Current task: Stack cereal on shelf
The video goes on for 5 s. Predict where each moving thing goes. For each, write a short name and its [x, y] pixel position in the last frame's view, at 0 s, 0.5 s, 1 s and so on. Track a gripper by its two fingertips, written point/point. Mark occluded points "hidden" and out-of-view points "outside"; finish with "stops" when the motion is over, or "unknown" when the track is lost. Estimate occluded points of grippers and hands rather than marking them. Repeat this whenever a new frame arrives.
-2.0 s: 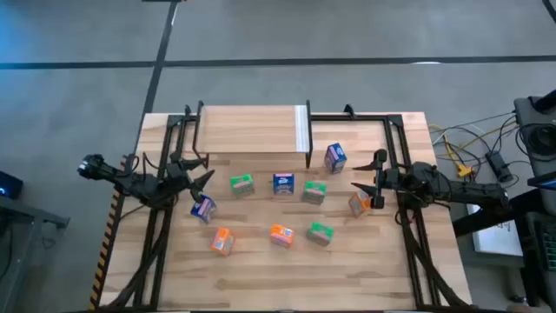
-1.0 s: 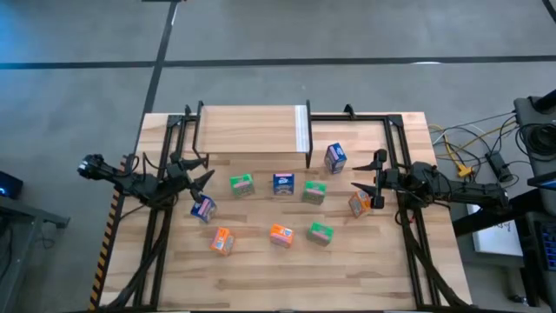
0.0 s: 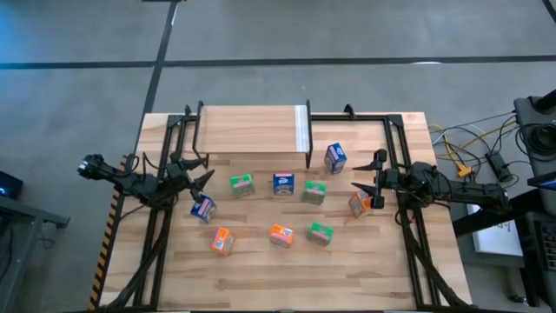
robot's left gripper: [208, 159]/[214, 170] [208, 159]/[215, 170] [208, 160]/[213, 168] [205, 155]/[207, 160] [196, 158]/[195, 171] [190, 159]/[187, 173] [188, 160]/[185, 175] [186, 161]/[182, 175] [180, 156]/[175, 171] stops
robot's right gripper: [348, 185]/[348, 173] [352, 181]/[350, 171] [356, 178]/[353, 168] [359, 179]/[355, 169] [344, 182]/[342, 170] [332, 177]/[330, 164] [312, 169]/[312, 157] [289, 169]/[290, 157] [279, 185]/[280, 172] [282, 196]/[282, 184] [282, 192]/[284, 174]

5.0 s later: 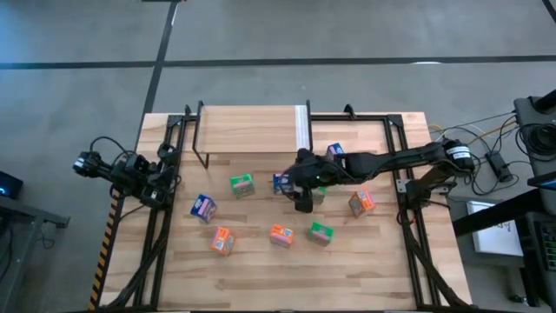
blue cereal box: [283, 183] [283, 183] [283, 183] [283, 183] [283, 183] [283, 183] [283, 183] [283, 183] [279, 175] [275, 153] [280, 119]
robot's right gripper: [282, 192]/[284, 174] [282, 181]/[285, 164] [275, 182]/[276, 165] [278, 185]/[279, 168] [283, 187]/[284, 170] [284, 188]/[284, 172] [284, 187]/[285, 176] [284, 186]/[284, 178] [279, 181]/[280, 174] [277, 151]/[278, 143] [286, 116]/[288, 108]

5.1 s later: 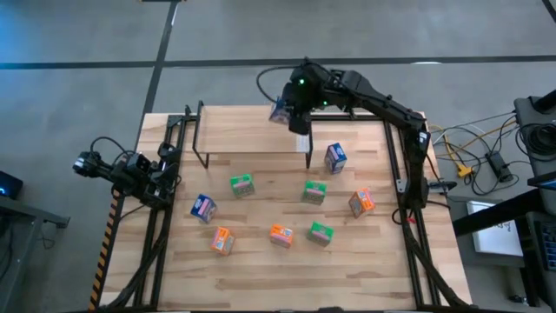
blue cereal box: [281, 112] [271, 110] [269, 114] [268, 114] [272, 113] [272, 113] [271, 112] [267, 110] [259, 108] [255, 106] [255, 106]
robot's right gripper: [287, 110]/[288, 103] [276, 112]/[277, 104] [274, 112]/[275, 104] [271, 114]/[272, 105] [270, 112]/[272, 99] [285, 116]/[286, 108] [287, 119]/[287, 119] [276, 109]/[276, 109] [270, 107]/[270, 106] [268, 102]/[268, 101] [274, 110]/[274, 110]

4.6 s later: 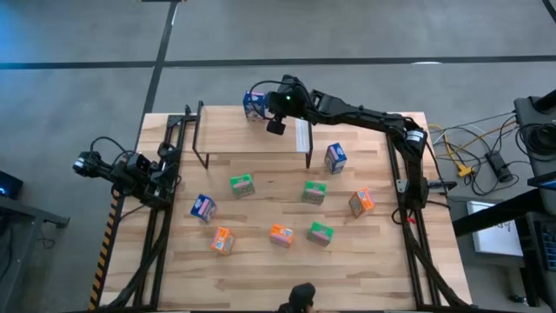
robot's left gripper: [182, 151]/[179, 164] [182, 151]/[179, 164] [182, 151]/[179, 164] [182, 152]/[180, 165] [194, 157]/[192, 170] [226, 172]/[226, 188] [238, 174]/[242, 189] [244, 175]/[249, 189] [233, 180]/[241, 190] [228, 190]/[235, 202] [236, 177]/[241, 191]
robot's right gripper: [268, 101]/[268, 101] [271, 118]/[271, 118] [264, 113]/[264, 112] [266, 121]/[266, 121] [270, 150]/[270, 150] [292, 168]/[292, 167] [314, 168]/[314, 168] [333, 170]/[333, 170] [345, 168]/[345, 168] stops

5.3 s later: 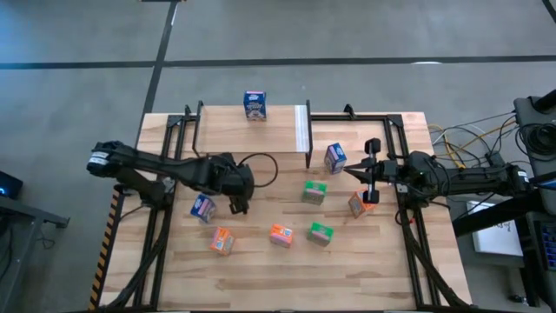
green cereal box: hidden hidden hidden hidden hidden [245, 183] [253, 178] [243, 154] [227, 126] [222, 111] [223, 111]
robot's left gripper: [241, 176]/[246, 190] [238, 175]/[243, 188] [240, 174]/[244, 187] [240, 176]/[243, 188] [240, 179]/[243, 188] [244, 181]/[246, 189] [250, 172]/[251, 181] [239, 147]/[239, 156] [225, 120]/[224, 128] [219, 107]/[219, 115] [221, 107]/[221, 115]

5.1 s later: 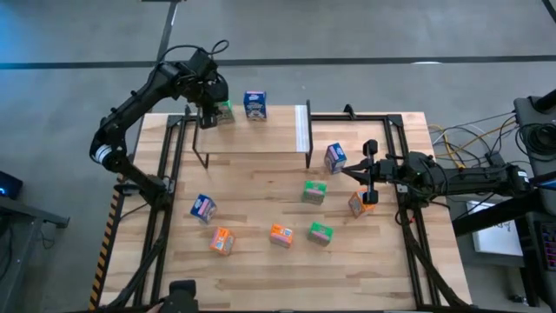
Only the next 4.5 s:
robot's left gripper: [222, 107]/[222, 114] [222, 104]/[222, 115] [217, 100]/[218, 112] [215, 98]/[217, 111] [221, 110]/[224, 123] [241, 151]/[241, 165] [220, 138]/[222, 149] [216, 125]/[217, 126] [215, 121]/[215, 121] [214, 117]/[214, 117]

